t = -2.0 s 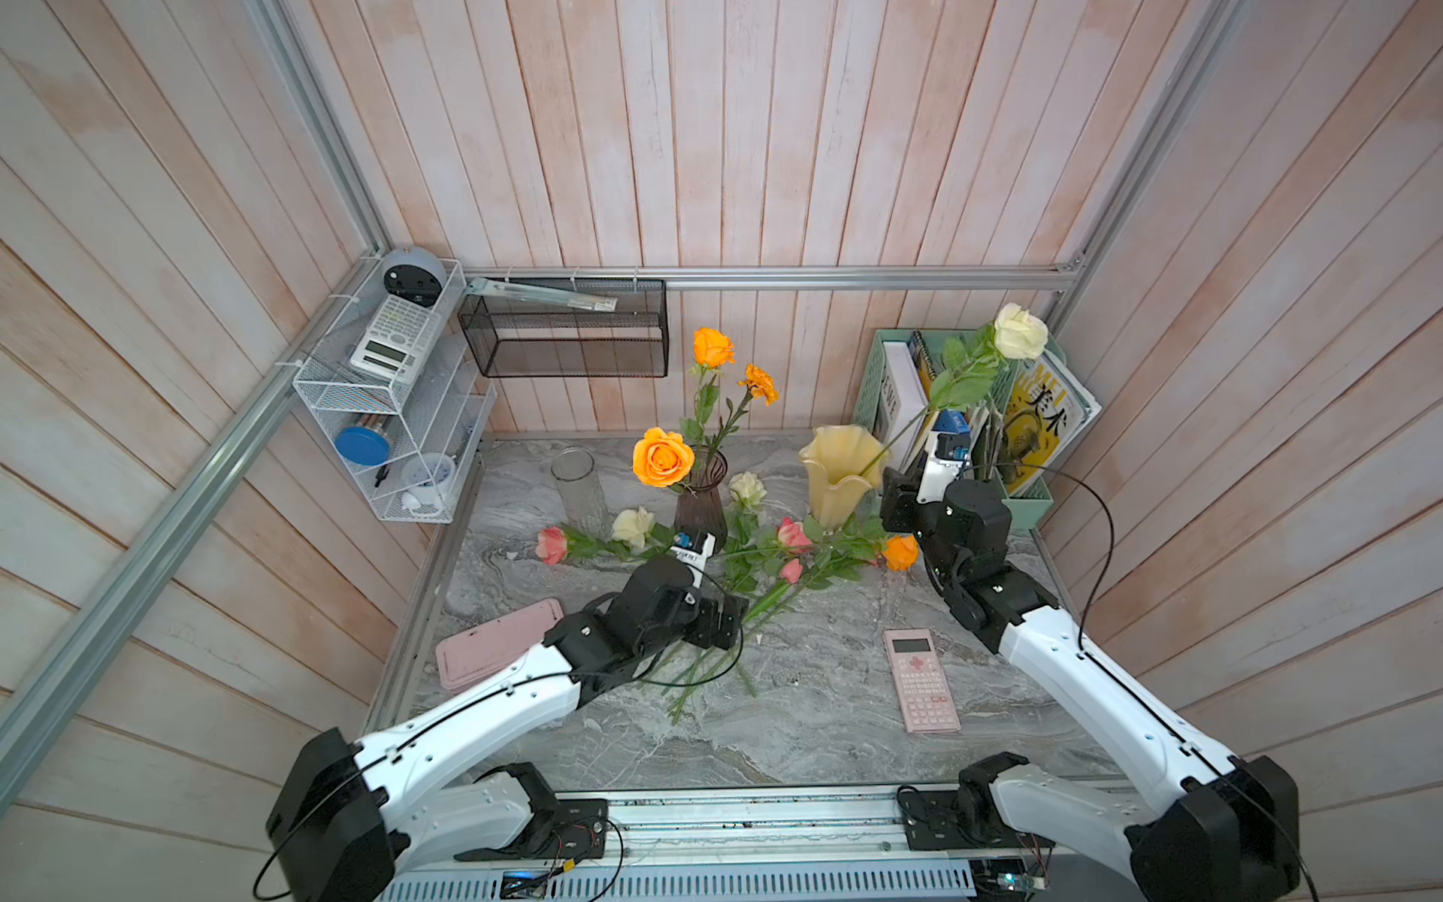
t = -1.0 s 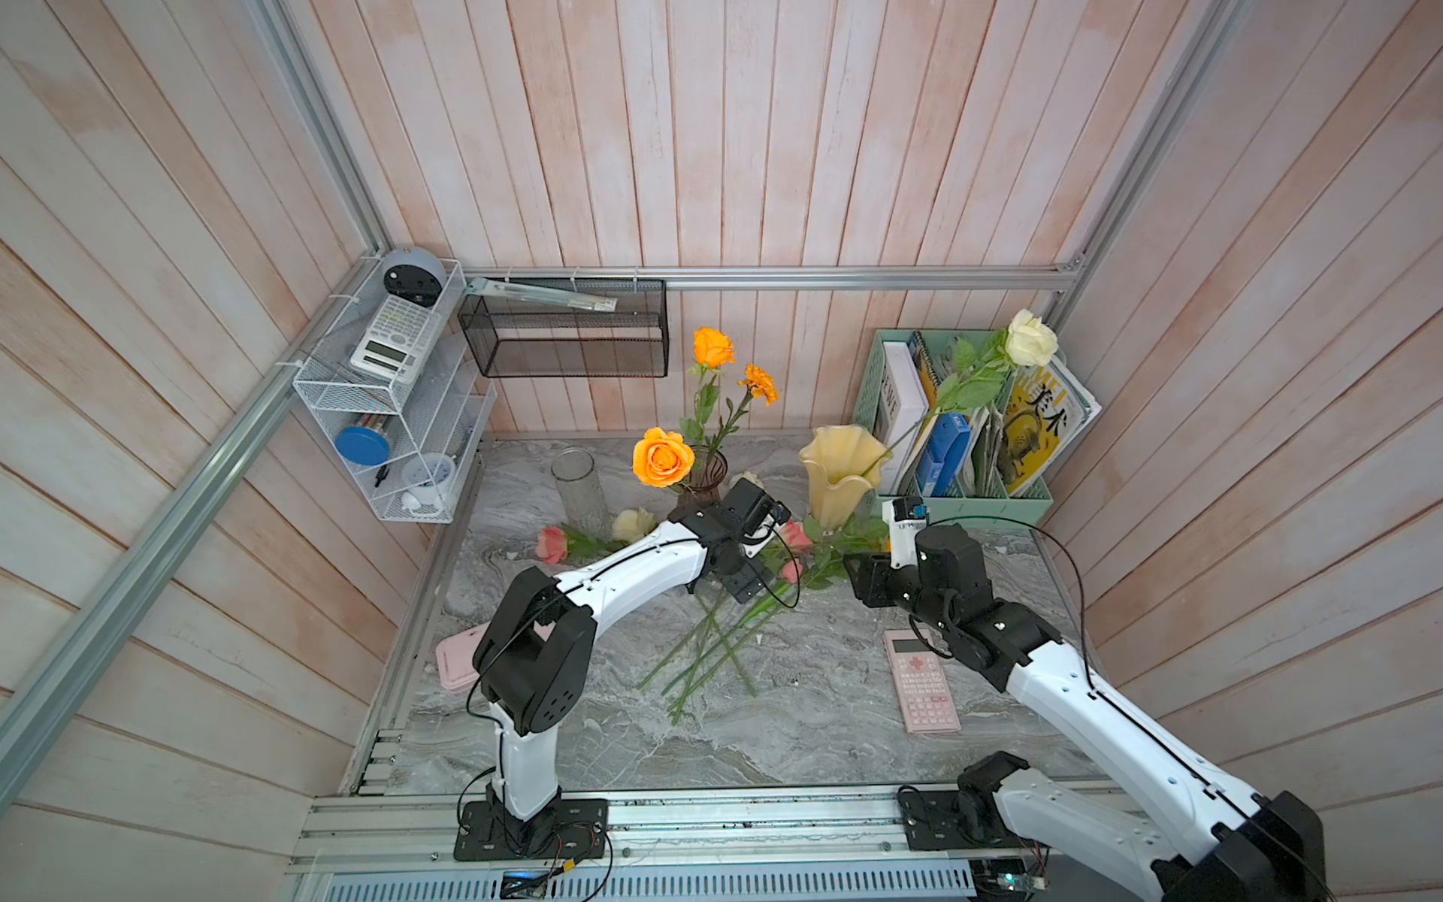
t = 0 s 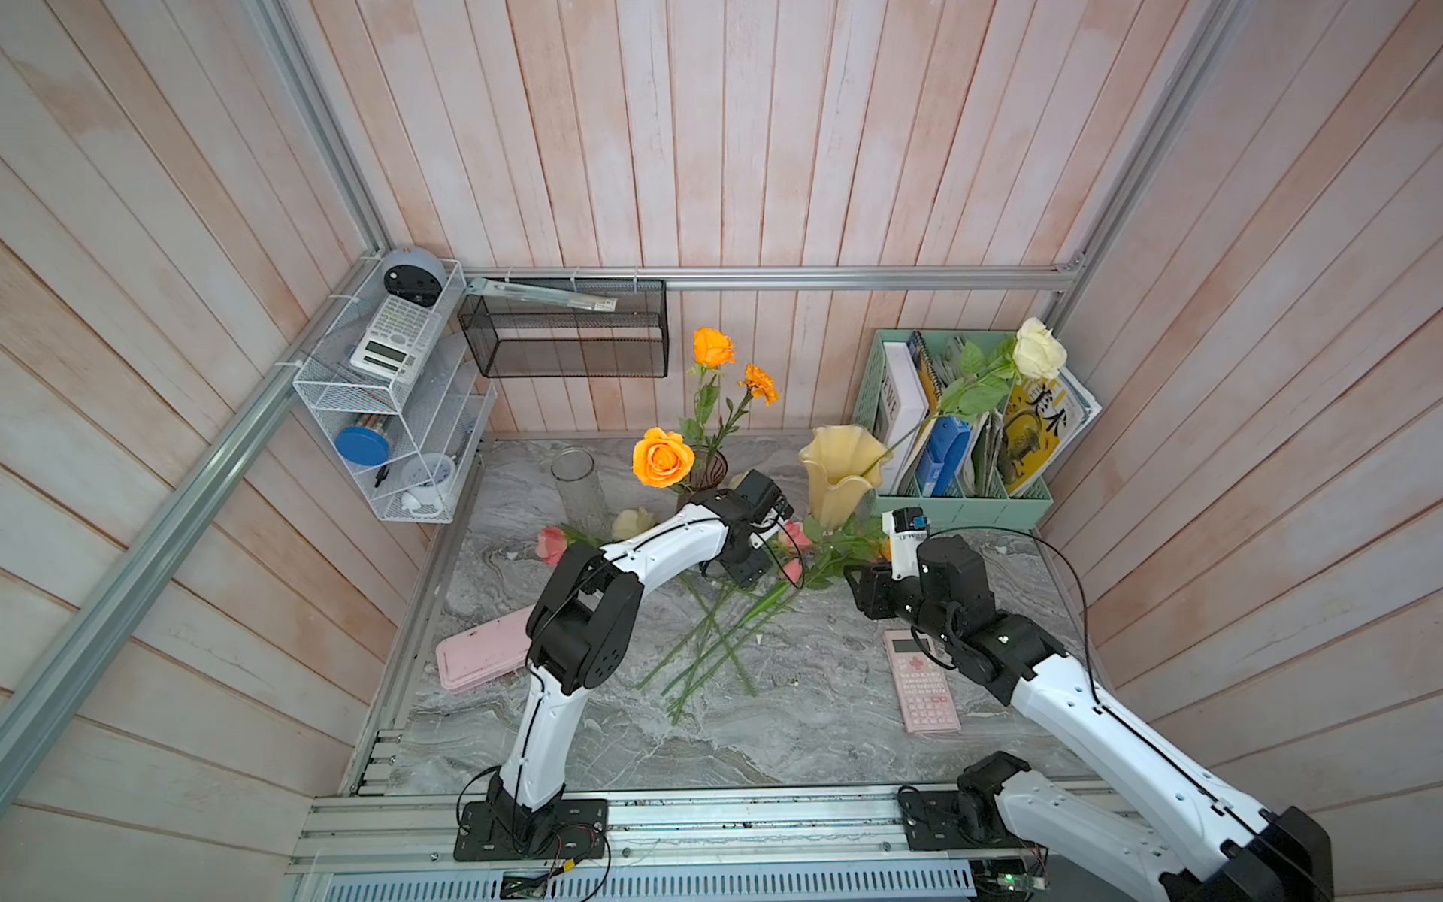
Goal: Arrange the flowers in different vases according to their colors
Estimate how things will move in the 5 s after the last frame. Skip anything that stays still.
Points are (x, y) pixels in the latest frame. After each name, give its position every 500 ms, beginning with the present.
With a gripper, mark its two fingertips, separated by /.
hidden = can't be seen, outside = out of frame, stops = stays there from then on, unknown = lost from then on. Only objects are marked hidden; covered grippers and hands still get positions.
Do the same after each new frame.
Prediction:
orange rose: (798, 600) (798, 600) (798, 600) (794, 600) (789, 594) (787, 591) (790, 566) (804, 422) (788, 371) (764, 350) (740, 329)
robot's left gripper: (728, 544)/(754, 574) (732, 545)/(754, 570) (737, 549)/(752, 566) (740, 555)/(748, 564) (742, 564)/(747, 568) (745, 585)/(748, 588) (739, 585)/(741, 587) (740, 517)/(743, 519) (736, 401)/(740, 402) (711, 383)/(715, 383) (707, 424)/(712, 425)
robot's right gripper: (845, 569)/(870, 568) (845, 572)/(870, 570) (846, 572)/(870, 570) (846, 576)/(871, 573) (849, 575)/(873, 573) (862, 570)/(887, 568) (872, 572)/(899, 571) (852, 582)/(874, 575) (838, 587)/(860, 579) stops

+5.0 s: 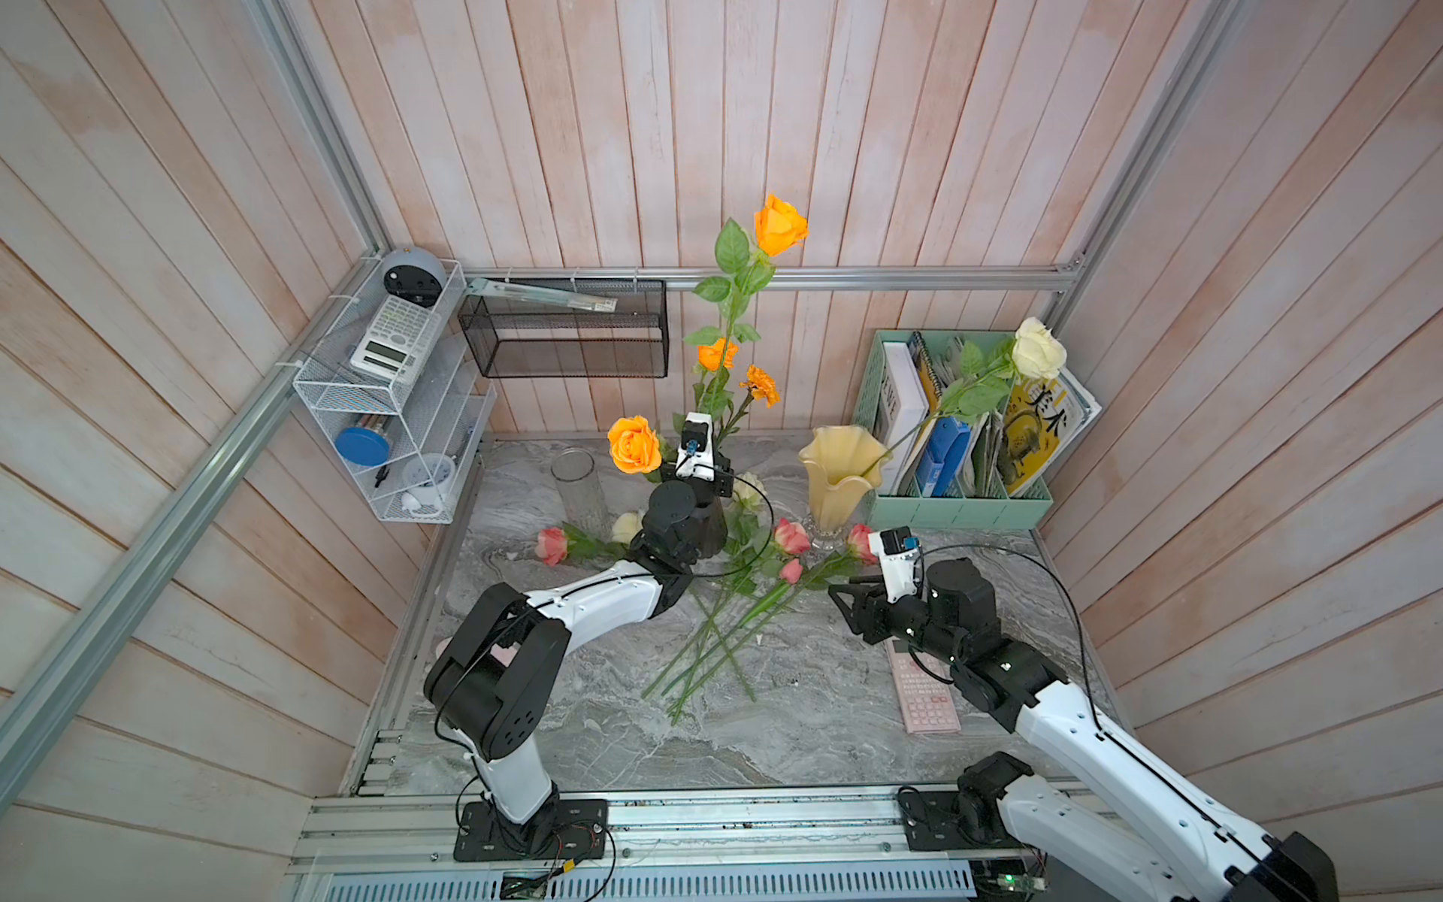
orange rose: (740, 329) (753, 405) stops
white rose: (724, 580) (724, 580) (724, 580) (724, 580) (724, 580) (724, 580) (724, 580) (722, 575) (726, 556) (749, 513) (785, 458)
robot's left gripper: (707, 424)/(712, 425) (686, 432)/(727, 435) (684, 449)/(734, 462) (702, 561)/(735, 581) (707, 580)/(729, 593) (713, 591)/(728, 600) (718, 598)/(725, 603) (720, 580)/(725, 583) (714, 559)/(718, 560) (745, 555)/(748, 556) (764, 536)/(767, 538)
robot's right gripper: (829, 589)/(850, 581) (834, 588)/(855, 581) (836, 593)/(857, 586) (834, 603)/(856, 600) (838, 605)/(860, 602) (838, 609)/(860, 606) (840, 612)/(862, 609) (841, 610)/(863, 607) (834, 607)/(855, 604) (789, 598)/(801, 592) (749, 607)/(756, 591)

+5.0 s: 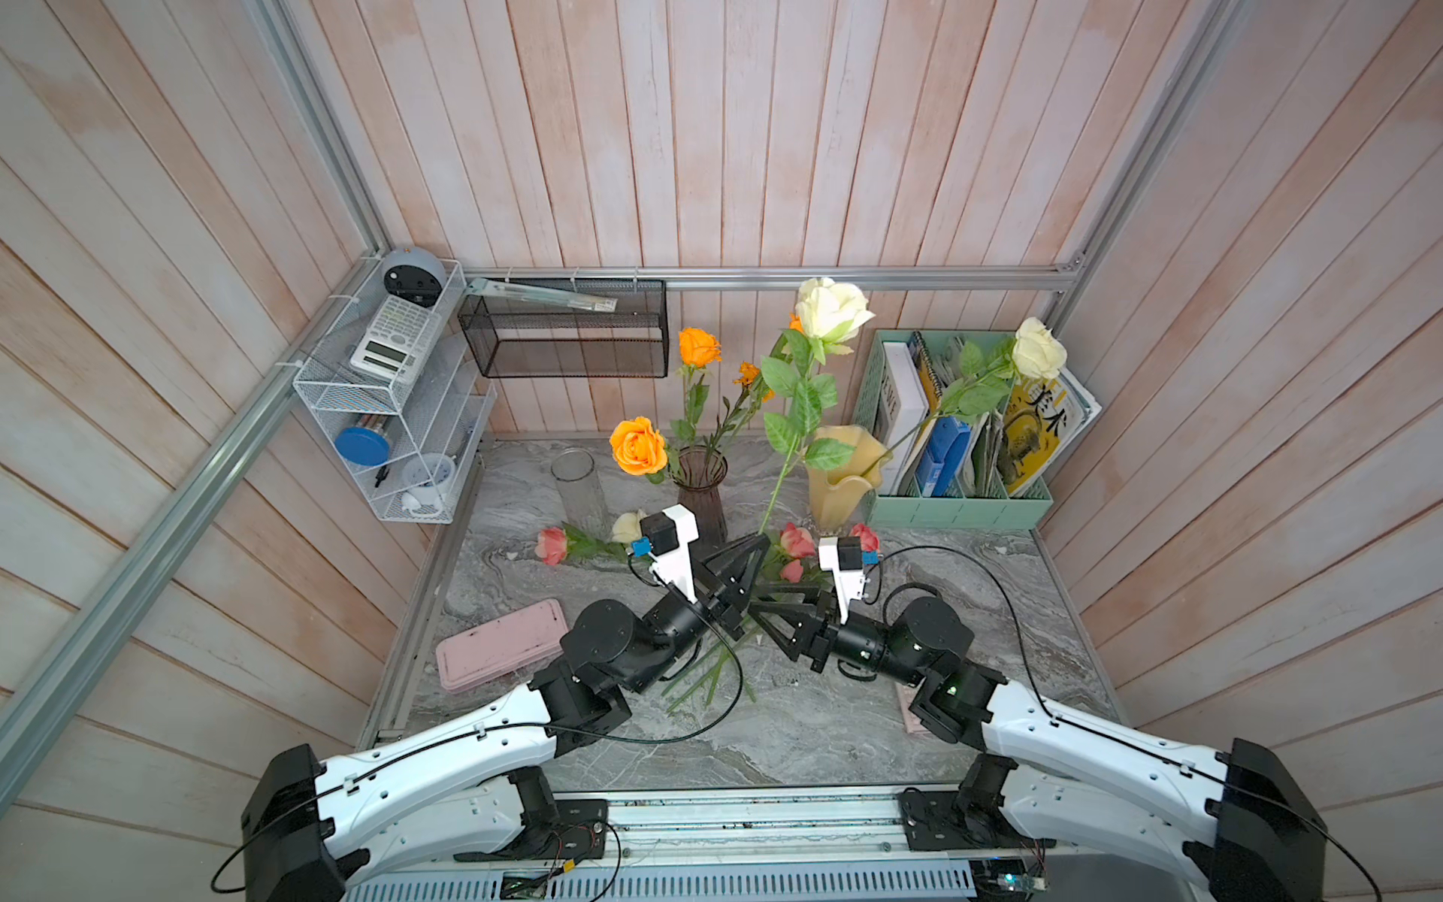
white rose: (785, 458) (780, 453) (781, 454) (783, 456) (786, 459) (787, 460) (781, 456) (856, 388) (952, 304) (921, 268) (879, 289)
robot's left gripper: (764, 536)/(767, 538) (764, 532)/(767, 534) (762, 534)/(764, 536) (763, 535)/(766, 537) (763, 536)/(767, 538) (764, 537)/(767, 539) (763, 536)/(766, 538) (707, 519)/(763, 549) (626, 552)/(682, 572) (651, 586)/(706, 605) (653, 592)/(709, 610)
robot's right gripper: (749, 607)/(756, 591) (724, 612)/(731, 592) (748, 622)/(755, 599) (727, 637)/(734, 615) (728, 635)/(734, 612) (725, 640)/(731, 616) (710, 628)/(711, 622) (736, 605)/(738, 602) (817, 485)/(821, 482) (848, 427)/(853, 425) (830, 428)/(835, 426)

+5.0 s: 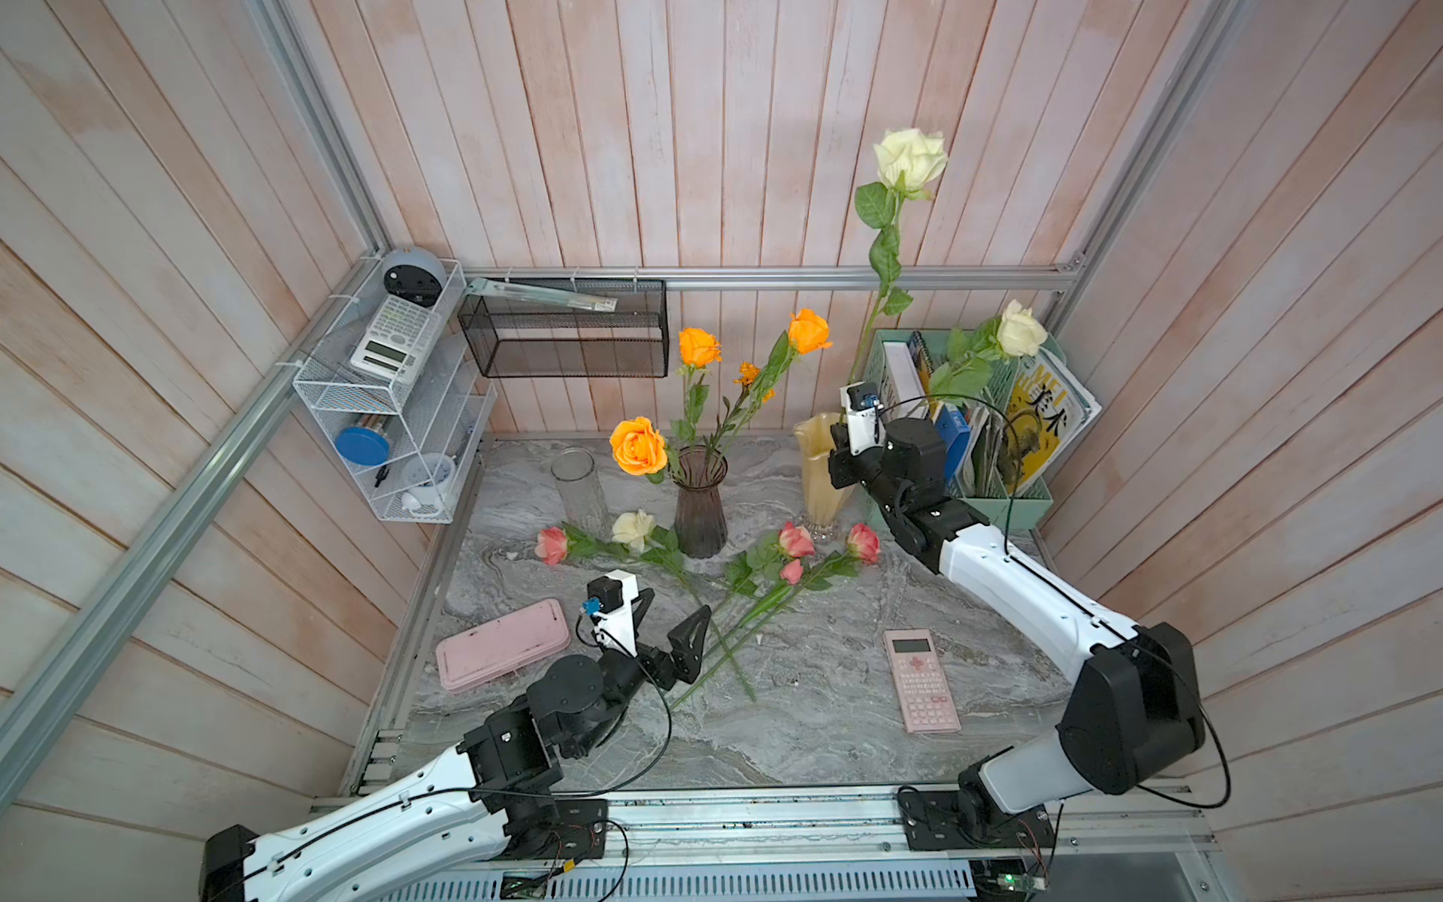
white rose: (879, 289) (888, 286) (900, 264) (929, 270) (894, 351) (912, 388) stops
white rose: (942, 399) (947, 442) (949, 422) (952, 436) stops
robot's left gripper: (653, 592)/(709, 610) (660, 593)/(716, 611) (670, 594)/(724, 614) (674, 593)/(727, 613) (674, 596)/(727, 613) (672, 577)/(726, 588) (667, 601)/(719, 606) (592, 632)/(644, 612) stops
robot's right gripper: (830, 428)/(835, 426) (826, 435)/(830, 434) (823, 421)/(827, 419) (848, 403)/(852, 401) (833, 462)/(849, 458) (850, 478)/(878, 471) (801, 566)/(825, 554) (712, 592)/(731, 580) (685, 612)/(703, 602) stops

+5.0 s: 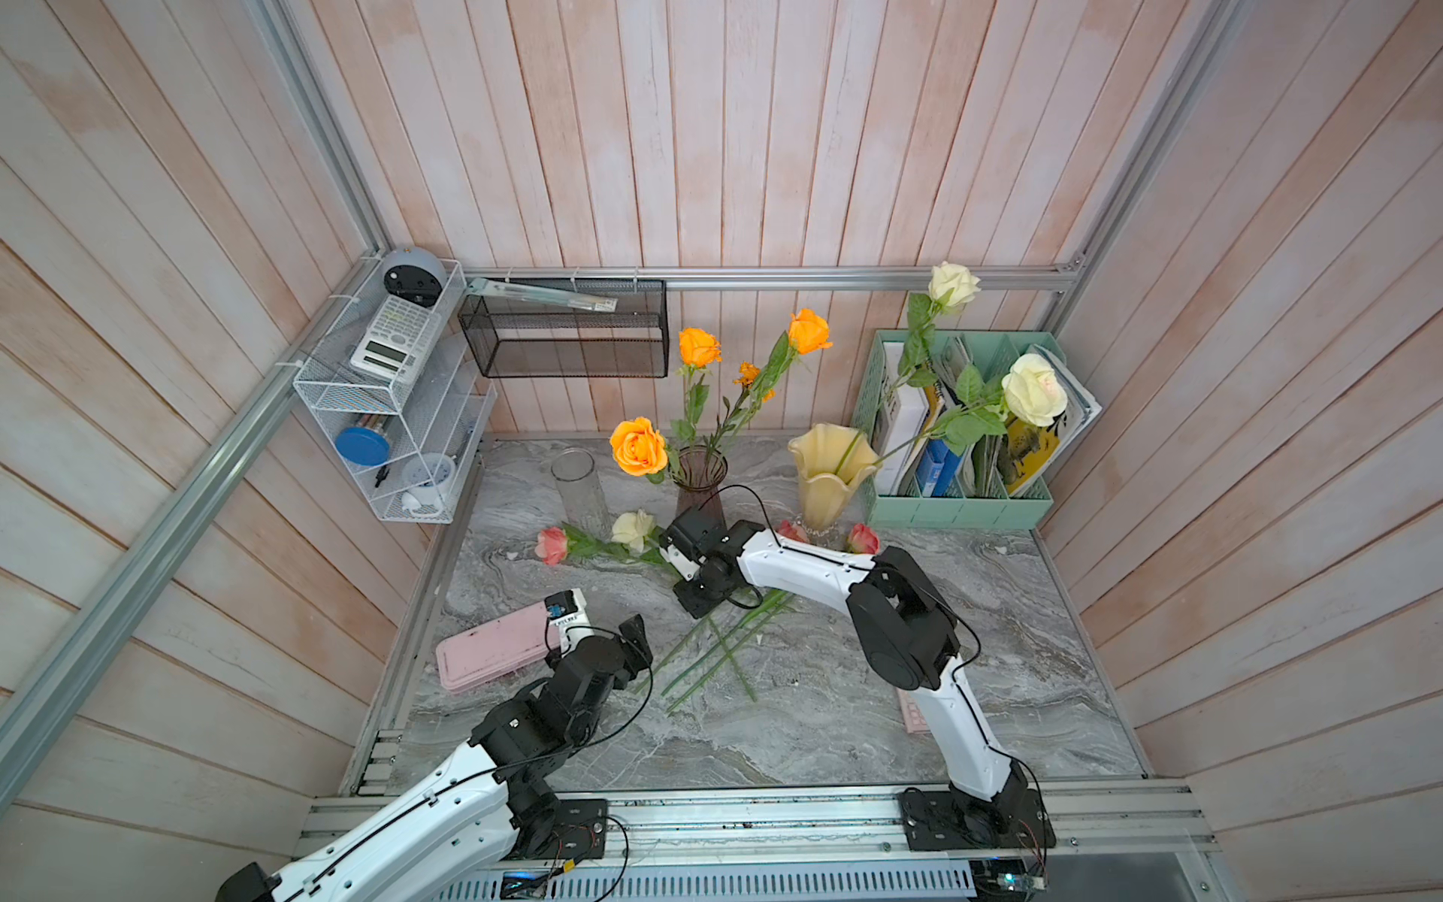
white rose: (683, 591) (675, 595) (682, 584) (702, 589) (739, 620) (796, 480) (859, 325) (853, 326) (856, 385) (869, 435) (880, 460)
robot's left gripper: (588, 637)/(640, 619) (580, 642)/(633, 625) (573, 645)/(626, 628) (570, 640)/(624, 623) (566, 641)/(620, 625) (566, 642)/(620, 626) (574, 645)/(628, 630) (582, 642)/(636, 628) (588, 641)/(641, 629) (612, 637)/(664, 630) (645, 622)/(698, 626)
robot's right gripper: (688, 607)/(696, 601) (677, 601)/(680, 598) (689, 584)/(693, 581) (720, 603)/(723, 600) (766, 694)/(769, 688) (812, 516)/(817, 510) (865, 335)/(873, 334) (852, 338)/(858, 337) (853, 407)/(859, 406) (854, 423)/(888, 422) (866, 455)/(910, 454)

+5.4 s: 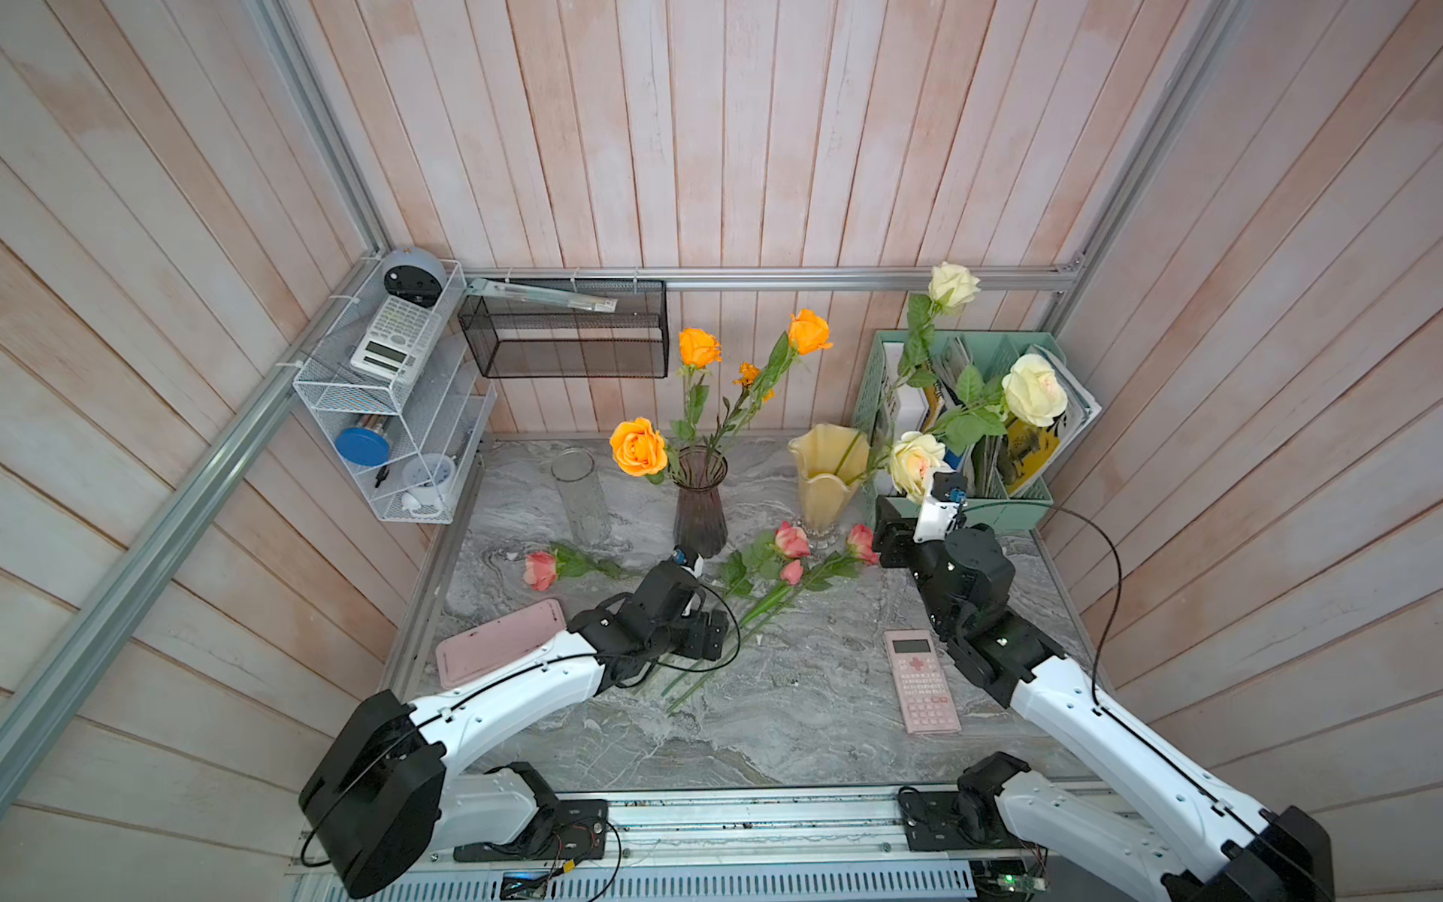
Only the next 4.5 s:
pink rose: (730, 595) (730, 595) (730, 595) (730, 595) (722, 592) (722, 579) (711, 543) (627, 460) (543, 378) (451, 284)
robot's left gripper: (676, 615)/(727, 627) (678, 630)/(724, 644) (684, 607)/(724, 622) (688, 613)/(715, 625) (699, 616)/(707, 619) (707, 622)/(709, 623) (715, 608)/(718, 609) (689, 633)/(691, 635) (575, 491)/(579, 492) (486, 373)/(490, 373)
robot's right gripper: (878, 498)/(921, 498) (886, 562)/(923, 562) (857, 617)/(888, 615) (844, 622)/(875, 618) (841, 622)/(871, 619) (841, 621)/(871, 618) (839, 625)/(869, 622) (816, 640)/(844, 636) (809, 644)/(837, 639) (798, 646)/(825, 640)

